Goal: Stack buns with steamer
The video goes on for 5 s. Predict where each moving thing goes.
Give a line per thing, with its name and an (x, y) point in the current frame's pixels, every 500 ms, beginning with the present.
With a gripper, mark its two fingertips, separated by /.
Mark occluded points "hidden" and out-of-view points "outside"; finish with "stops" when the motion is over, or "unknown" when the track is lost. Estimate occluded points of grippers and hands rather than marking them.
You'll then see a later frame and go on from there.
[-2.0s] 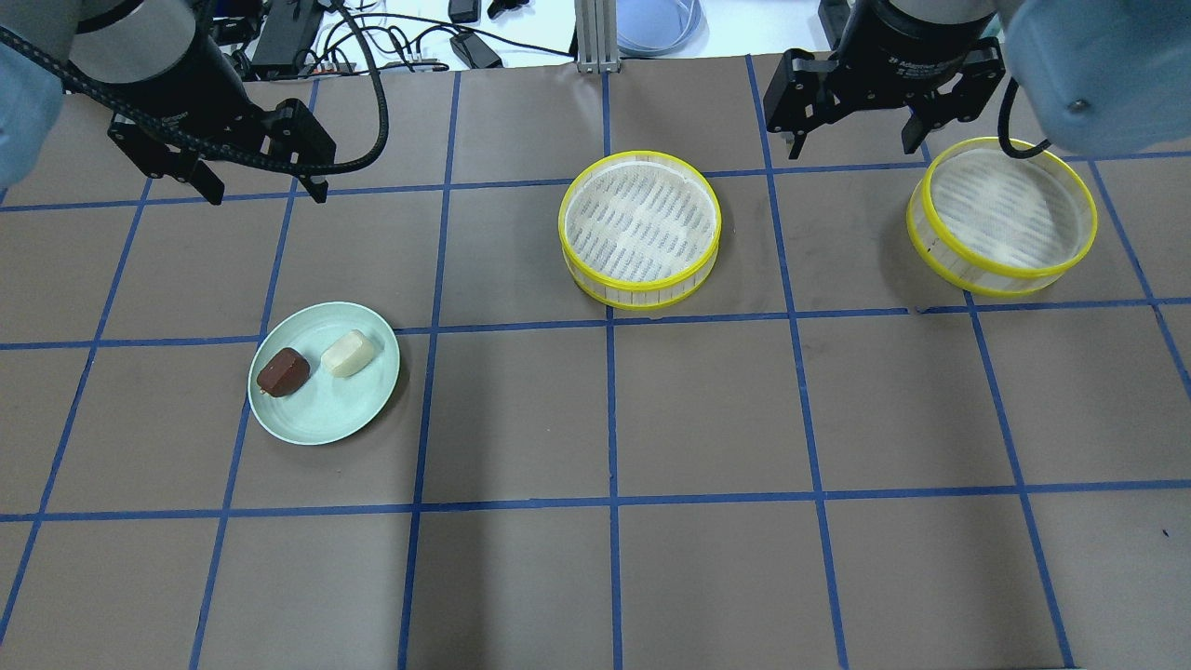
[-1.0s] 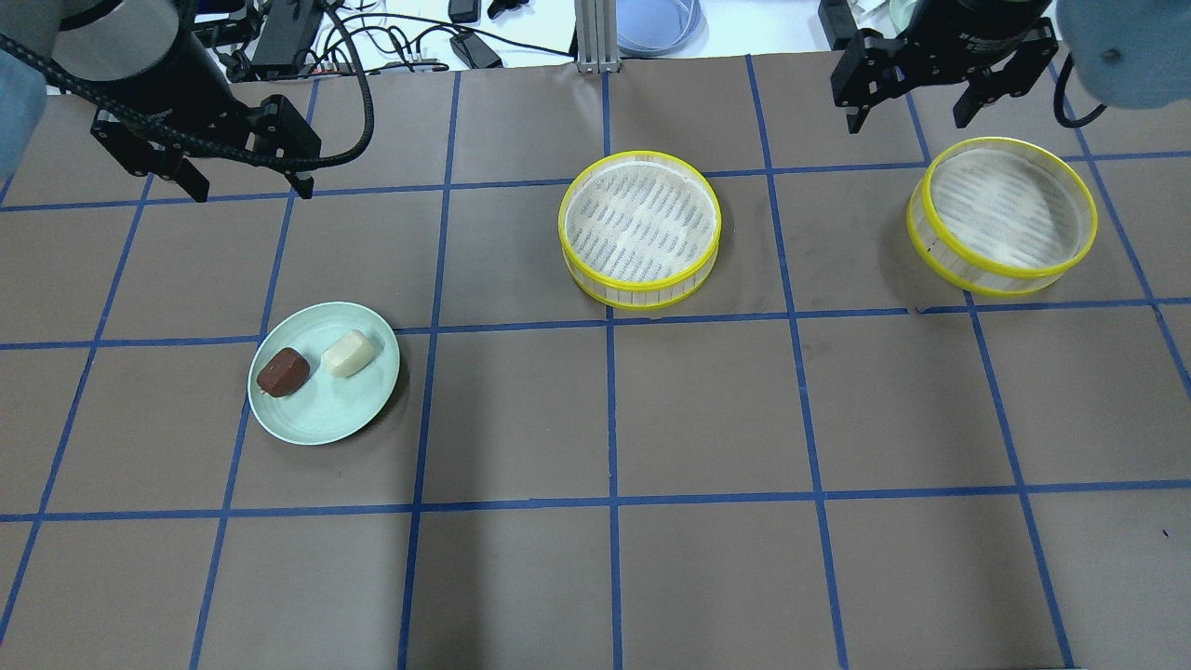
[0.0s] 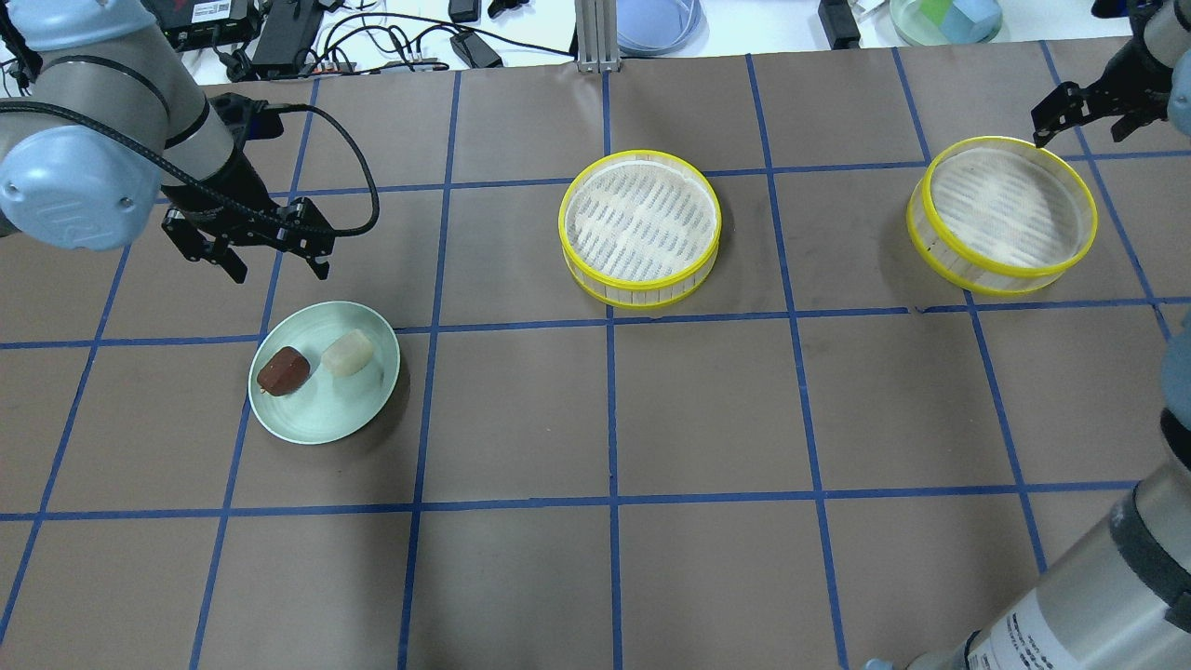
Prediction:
white bun: (348, 354) (348, 354) (348, 354) (347, 356) (351, 320) (358, 261) (439, 201) (542, 198) (583, 199) (597, 197) (606, 197)
yellow-rimmed steamer tier: (1001, 216) (1001, 216) (1001, 216) (1004, 221) (1010, 210) (1019, 188) (1019, 175) (1013, 169) (998, 163) (981, 156) (960, 150)
robot's left gripper: (247, 279)/(323, 275) (291, 307)/(353, 314) (315, 326)/(369, 335) (327, 345)/(369, 352) (345, 341)/(353, 342) (341, 261)/(348, 260) (431, 193)/(435, 190) (542, 182)/(545, 179) (589, 214)/(592, 211) (575, 219)/(607, 194) (557, 216)/(608, 176)
robot's right gripper: (1041, 141)/(1113, 136) (1044, 179)/(1107, 171) (1055, 198)/(1091, 189) (1072, 202)/(1077, 200) (1087, 187)/(1092, 186) (1102, 169)/(1108, 168) (1101, 161)/(1107, 161) (1096, 157)/(1102, 156) (1094, 155)/(1100, 154) (1091, 153)/(1098, 152) (1046, 140)/(1053, 140)

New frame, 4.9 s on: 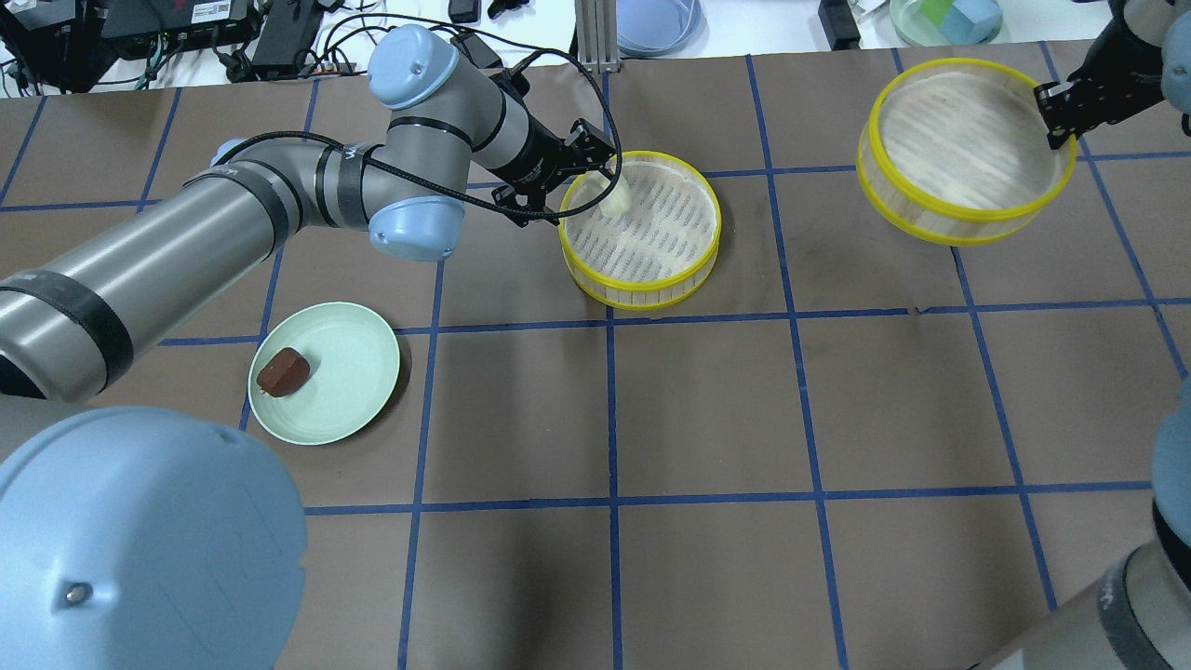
brown bun: (283, 372) (283, 372) (283, 372) (283, 372) (283, 372) (283, 372) (283, 372) (273, 339) (264, 291) (267, 249) (296, 226)
yellow-rimmed steamer tier: (966, 151) (929, 147) (813, 148) (695, 155) (652, 179) (645, 195) (642, 204) stops
robot's left gripper: (559, 217)/(610, 177) (533, 202)/(584, 162) (407, 199)/(466, 168) (274, 270)/(336, 266) (258, 351)/(306, 360) (262, 369)/(304, 379) (269, 373)/(299, 381) (273, 347)/(282, 349) (257, 280)/(264, 280) (256, 255)/(263, 255) (257, 241)/(264, 240)
robot's right gripper: (1054, 141)/(1061, 141) (1021, 140)/(1028, 140) (920, 140)/(926, 141) (785, 168)/(791, 170) (731, 194)/(737, 196) (722, 209)/(728, 210) (722, 224)/(728, 225) (720, 221)/(726, 222) (719, 221)/(724, 222) (717, 220)/(725, 222) (700, 201)/(744, 212)

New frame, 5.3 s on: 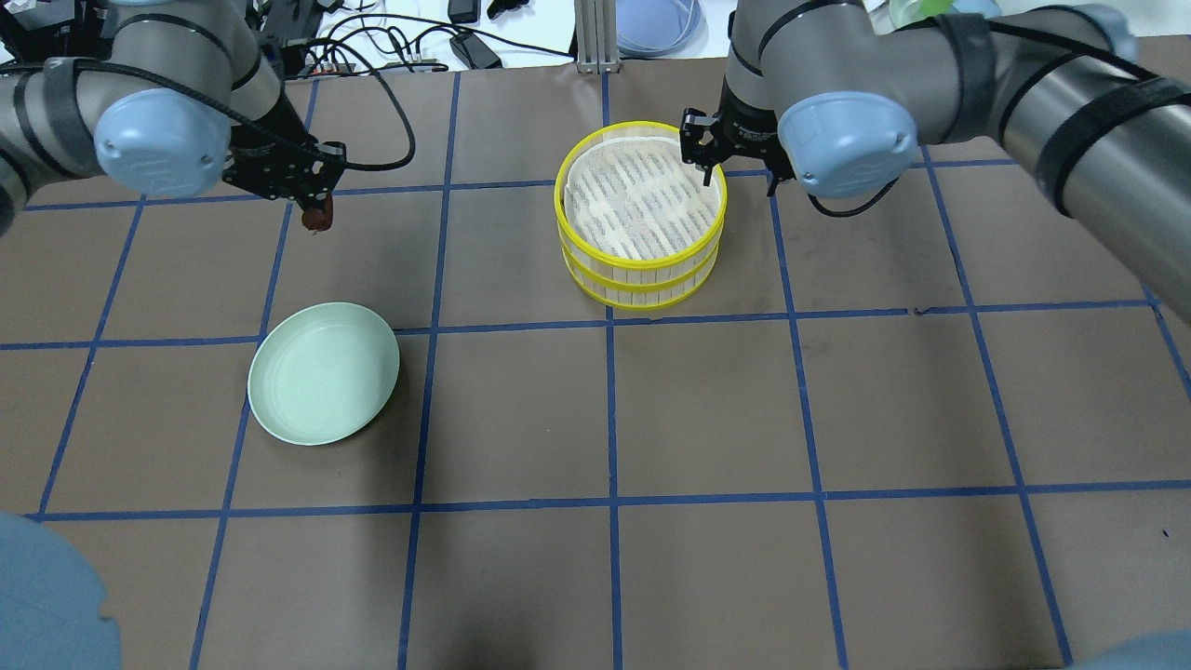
brown bun: (316, 210) (443, 181) (550, 164) (603, 175) (610, 188) (608, 218) stops
robot's left gripper: (313, 210)/(321, 209) (446, 160)/(453, 156) (556, 155)/(561, 150) (594, 180)/(601, 174) (570, 201)/(617, 161) (534, 175)/(589, 130) (379, 153)/(446, 120) (255, 179)/(335, 154) (219, 193)/(310, 175) (217, 227)/(312, 222) (218, 236)/(314, 235)
robot's right gripper: (712, 178)/(768, 188) (743, 180)/(840, 188) (775, 208)/(882, 205) (801, 203)/(907, 194) (811, 199)/(918, 187) (814, 199)/(921, 186) (817, 198)/(924, 185) (819, 183)/(926, 168) (818, 175)/(925, 160) (811, 174)/(915, 162) (810, 161)/(914, 148)

